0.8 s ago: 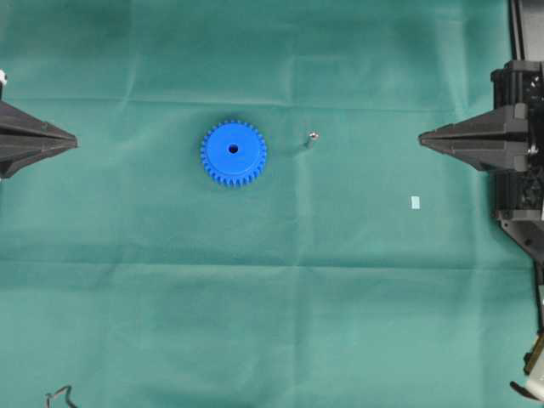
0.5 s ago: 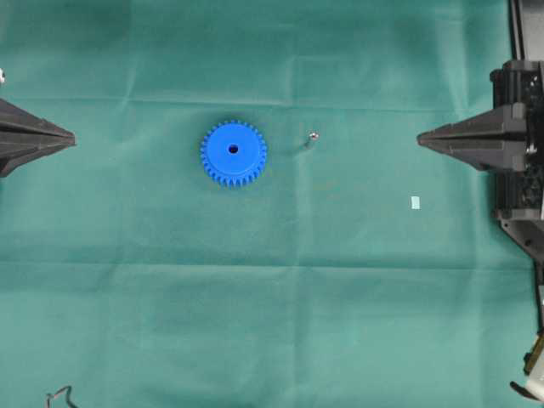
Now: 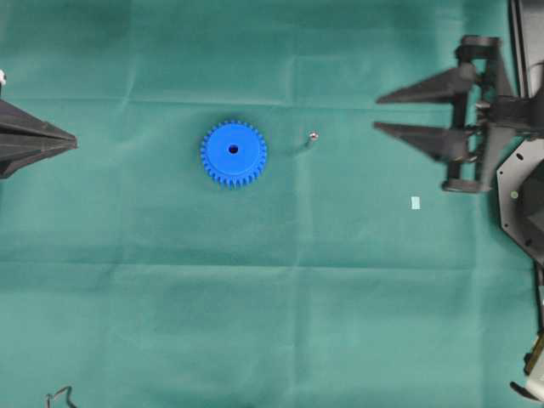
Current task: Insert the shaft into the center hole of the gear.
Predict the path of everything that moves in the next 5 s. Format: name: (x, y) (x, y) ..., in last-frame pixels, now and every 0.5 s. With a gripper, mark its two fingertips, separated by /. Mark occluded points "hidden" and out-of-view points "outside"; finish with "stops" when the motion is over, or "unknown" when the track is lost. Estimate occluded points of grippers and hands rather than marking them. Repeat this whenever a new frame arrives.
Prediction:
small metal shaft: (312, 139) (312, 139) (312, 139) (312, 139) (311, 139) (308, 135) (304, 128) (261, 128) (230, 134) (231, 142) (231, 143)
robot's right gripper: (378, 133)/(381, 91) (313, 139)/(323, 87) (301, 148)/(316, 105) (303, 147)/(317, 111) (307, 141)/(309, 133) (304, 136)/(306, 128) (304, 129)/(307, 120) (257, 130)/(260, 121) (225, 136)/(228, 127) (225, 145)/(227, 137) (224, 144)/(227, 135)

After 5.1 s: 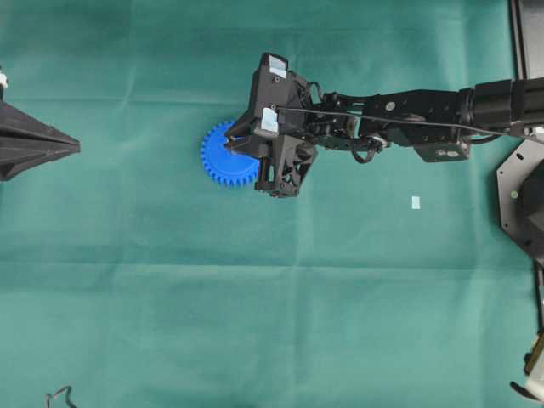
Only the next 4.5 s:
robot's right gripper: (224, 144)/(227, 135) (221, 138)/(224, 129) (222, 141)/(224, 132) (222, 143)/(224, 134) (223, 149)/(225, 141) (223, 151)/(225, 142) (217, 170)/(231, 124) (217, 153)/(230, 106) (272, 142)/(282, 90) (362, 144)/(369, 90)

